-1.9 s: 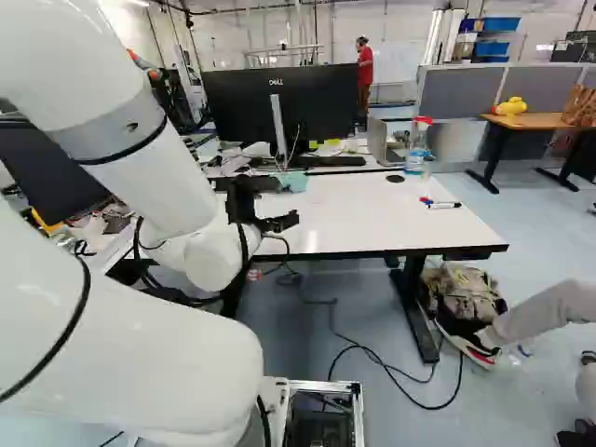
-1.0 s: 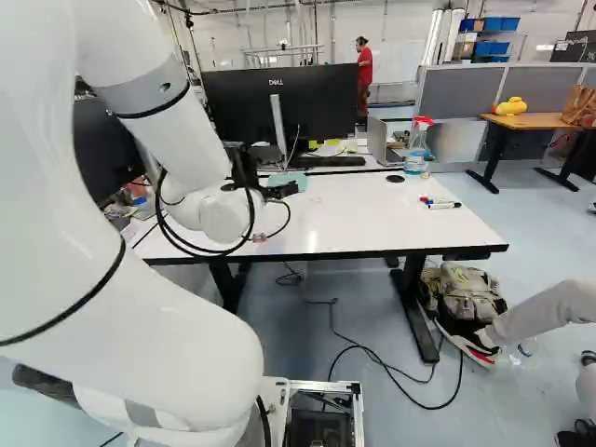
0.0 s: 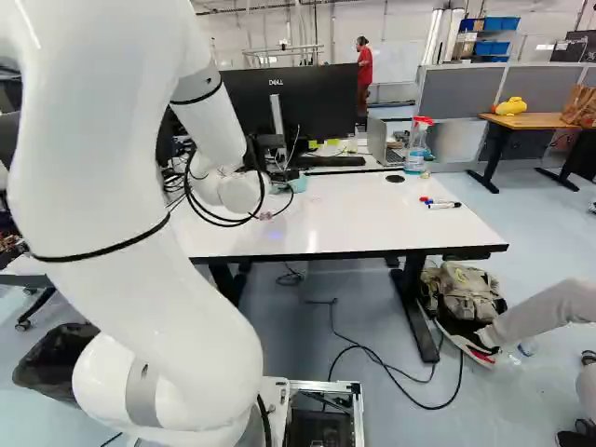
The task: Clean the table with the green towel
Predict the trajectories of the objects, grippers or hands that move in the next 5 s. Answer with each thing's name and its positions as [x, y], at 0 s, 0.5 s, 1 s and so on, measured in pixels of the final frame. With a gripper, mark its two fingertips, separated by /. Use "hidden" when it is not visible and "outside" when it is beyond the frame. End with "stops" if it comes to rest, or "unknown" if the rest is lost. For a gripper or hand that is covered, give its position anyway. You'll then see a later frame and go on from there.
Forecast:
green towel: [287, 183] [287, 183] [287, 183] [287, 183] [287, 183] [287, 183] [287, 183] [287, 181] [294, 175] [304, 173] [312, 176]
black robot gripper: [267, 173]/[298, 173] [270, 172]/[300, 172] [273, 170]/[302, 171] [277, 172]/[304, 173] [279, 175]/[305, 176] [281, 178]/[303, 179] [285, 179]/[299, 180] [289, 176]/[295, 177] [296, 171]/[301, 172] [305, 170]/[310, 171] [313, 173]/[319, 174]

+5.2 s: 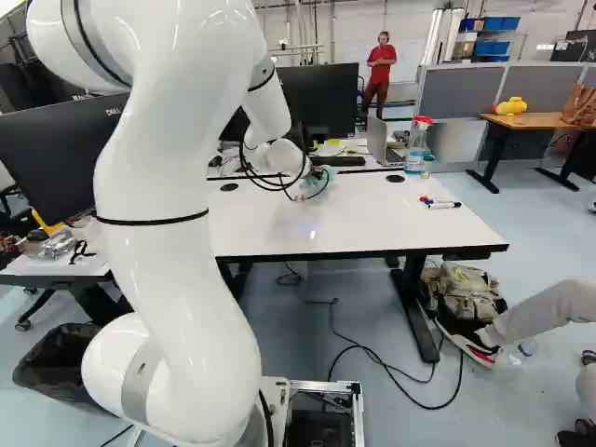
green towel: [316, 178] [317, 182] [318, 185] [317, 190] [316, 193] [315, 195] [318, 195] [326, 193] [323, 190] [314, 192] [313, 197]
black robot gripper: [317, 174]/[322, 175] [317, 177]/[323, 178] [318, 181]/[323, 182] [317, 185]/[322, 186] [316, 189]/[321, 189] [315, 193]/[320, 192] [318, 194]/[324, 193] [326, 192]/[332, 191] [323, 189]/[328, 188] [314, 191]/[319, 191] [313, 196]/[319, 195]

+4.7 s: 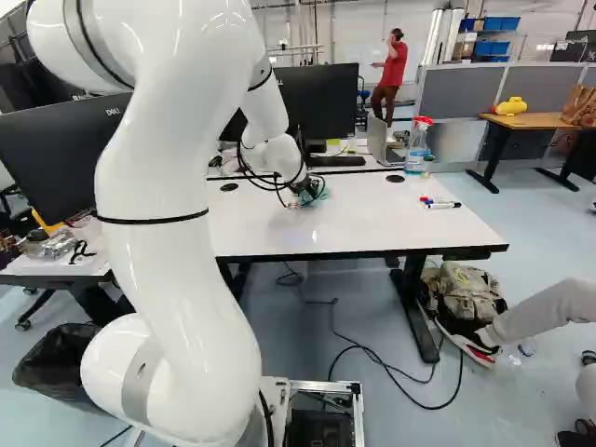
green towel: [311, 195] [315, 198] [320, 194] [317, 195] [311, 196] [305, 196] [297, 197] [287, 201] [284, 202] [291, 193] [302, 183]
black robot gripper: [311, 194]/[317, 193] [315, 197]/[320, 197] [320, 194]/[326, 193] [317, 194]/[322, 193] [311, 196]/[316, 195] [305, 195]/[310, 194] [296, 195]/[302, 194] [287, 198]/[292, 197] [283, 199]/[289, 198] [290, 190]/[295, 189] [301, 180]/[307, 179]

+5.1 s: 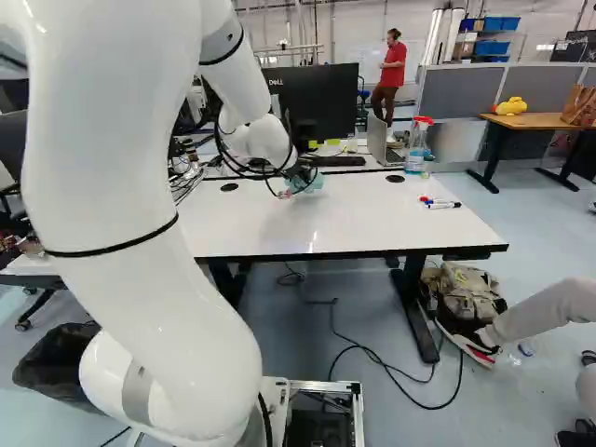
green towel: [304, 182] [318, 178] [329, 173] [338, 170] [345, 168] [345, 173] [345, 177] [345, 179] [345, 180] [350, 181] [351, 181]
black robot gripper: [304, 179]/[309, 178] [317, 175]/[322, 174] [328, 170]/[333, 170] [337, 167]/[343, 166] [344, 165]/[350, 164] [345, 170]/[350, 169] [345, 175]/[350, 174] [345, 177]/[350, 176] [345, 179]/[351, 178] [352, 179]/[357, 178] [352, 179]/[358, 178]

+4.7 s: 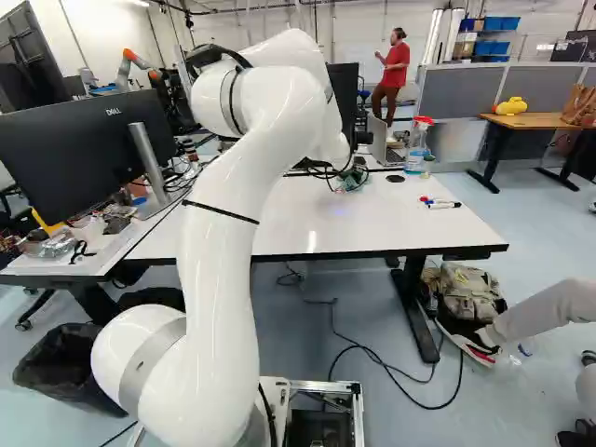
green towel: [354, 181] [349, 181] [344, 181] [341, 181] [347, 180] [351, 179] [345, 176] [340, 177] [337, 180] [334, 182] [332, 186]
black robot gripper: [356, 179]/[361, 178] [350, 179]/[356, 178] [344, 179]/[350, 178] [341, 179]/[347, 178] [348, 178]/[353, 177] [352, 177]/[357, 176] [345, 174]/[351, 173] [340, 175]/[346, 174] [337, 177]/[342, 176] [334, 179]/[339, 178] [331, 182]/[337, 181]

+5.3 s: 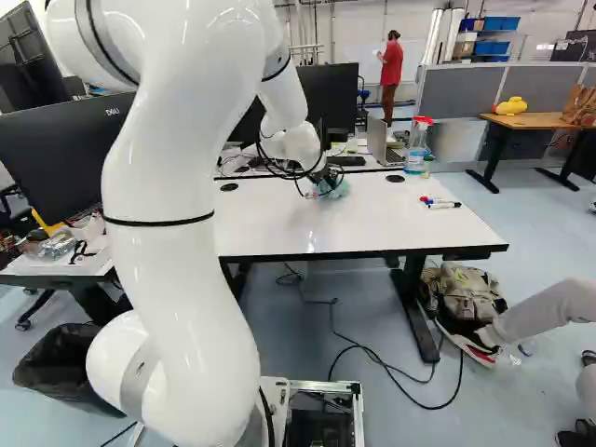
green towel: [332, 189] [331, 189] [324, 183] [313, 176] [305, 173] [297, 170] [292, 177] [292, 189] stops
black robot gripper: [331, 184]/[336, 183] [330, 184]/[335, 183] [324, 179]/[329, 178] [312, 173]/[318, 172] [304, 170]/[310, 169] [296, 167]/[302, 166] [287, 165]/[300, 164] [280, 166]/[306, 165] [277, 167]/[307, 167] [274, 169]/[305, 169] [270, 172]/[302, 173]

